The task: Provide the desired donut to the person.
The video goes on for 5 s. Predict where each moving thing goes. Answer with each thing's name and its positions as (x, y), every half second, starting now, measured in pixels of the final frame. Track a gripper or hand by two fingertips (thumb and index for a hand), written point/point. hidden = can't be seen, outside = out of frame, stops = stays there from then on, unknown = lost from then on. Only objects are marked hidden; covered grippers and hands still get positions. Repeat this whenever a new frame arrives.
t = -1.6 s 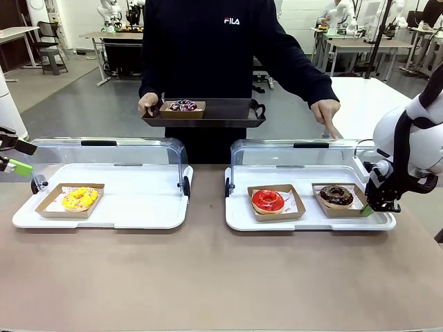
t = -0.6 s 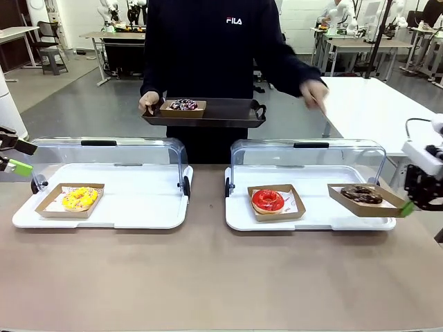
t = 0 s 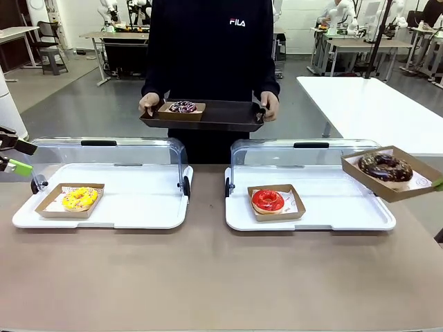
chocolate donut in cardboard box: (390, 173) (386, 169) (382, 165) (380, 163) (380, 163) (379, 162) (379, 161) (368, 156) (320, 139) (271, 122) (233, 111)
white-drizzled sprinkle donut in cardboard box: (182, 110) (183, 110) (183, 109) (181, 113) (175, 124) stops
dark serving tray with handles: (203, 116) (203, 115) (204, 115) (203, 118) (200, 127) stops
hand on the left: (147, 106)/(152, 116) (148, 105)/(152, 116) (148, 105)/(153, 116) (144, 108)/(149, 120) (134, 118)/(138, 131) (130, 121)/(134, 135) stops
hand on the right: (264, 106)/(266, 118) (263, 106)/(266, 118) (263, 106)/(265, 119) (265, 110)/(266, 123) (270, 119)/(268, 132) (273, 122)/(269, 135) stops
robot's right gripper: (439, 189)/(440, 190) (419, 180)/(420, 181) (426, 177)/(426, 178) (426, 177)/(426, 178) (426, 177)/(426, 178) (426, 177)/(426, 178) (426, 177)/(426, 178) (413, 166)/(414, 167) (324, 120)/(325, 121) (262, 103)/(262, 103) (252, 126)/(252, 127)

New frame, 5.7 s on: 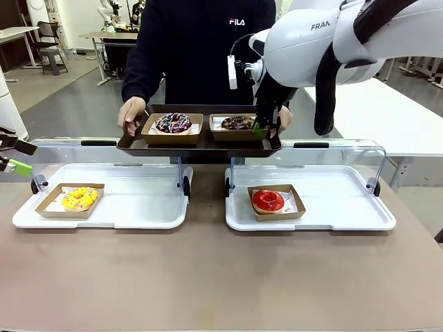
chocolate donut in cardboard box: (237, 127) (239, 128) (239, 127) (239, 126) (236, 119) (241, 109) (281, 106) (321, 103) (352, 100) hidden hidden
white-drizzled sprinkle donut in cardboard box: (173, 127) (173, 128) (173, 127) (173, 127) (176, 119) (192, 110) (257, 111) (321, 113) (374, 115) (380, 124) (383, 129)
dark serving tray with handles: (200, 131) (200, 131) (200, 130) (200, 130) (201, 123) (212, 113) (265, 112) (318, 111) (362, 112) (370, 121) (373, 125)
hand on the left: (129, 121)/(133, 135) (129, 121)/(134, 136) (129, 121)/(134, 135) (129, 120)/(134, 134) (134, 114)/(138, 127) (154, 105)/(157, 116) (219, 100)/(224, 108) (285, 94)/(291, 100) (337, 90)/(345, 93) outside outside
hand on the right: (276, 124)/(271, 137) (276, 124)/(271, 137) (276, 123)/(271, 137) (276, 123)/(271, 136) (270, 115)/(267, 127) (269, 106)/(268, 117) (308, 113)/(306, 123) (347, 120)/(344, 128) (381, 127)/(377, 135) (395, 136)/(390, 145) (397, 134)/(392, 146)
robot's right gripper: (255, 129)/(255, 131) (257, 112)/(258, 128) (257, 104)/(260, 130) (260, 104)/(263, 130) (259, 104)/(263, 131) (259, 104)/(263, 131) (289, 90)/(292, 118) (348, 108)/(358, 141) (363, 117)/(372, 147) (379, 121)/(384, 148) (393, 124)/(394, 150)

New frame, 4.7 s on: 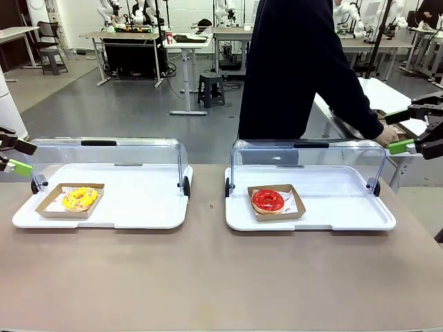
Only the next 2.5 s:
hand on the right: (397, 135)/(391, 145) (397, 134)/(392, 147) (325, 133)/(324, 145) (268, 148)/(266, 157) outside (260, 155)/(258, 165)
robot's right gripper: (386, 122)/(390, 149) (398, 126)/(398, 151) (402, 129)/(402, 153) (406, 128)/(406, 152) stops

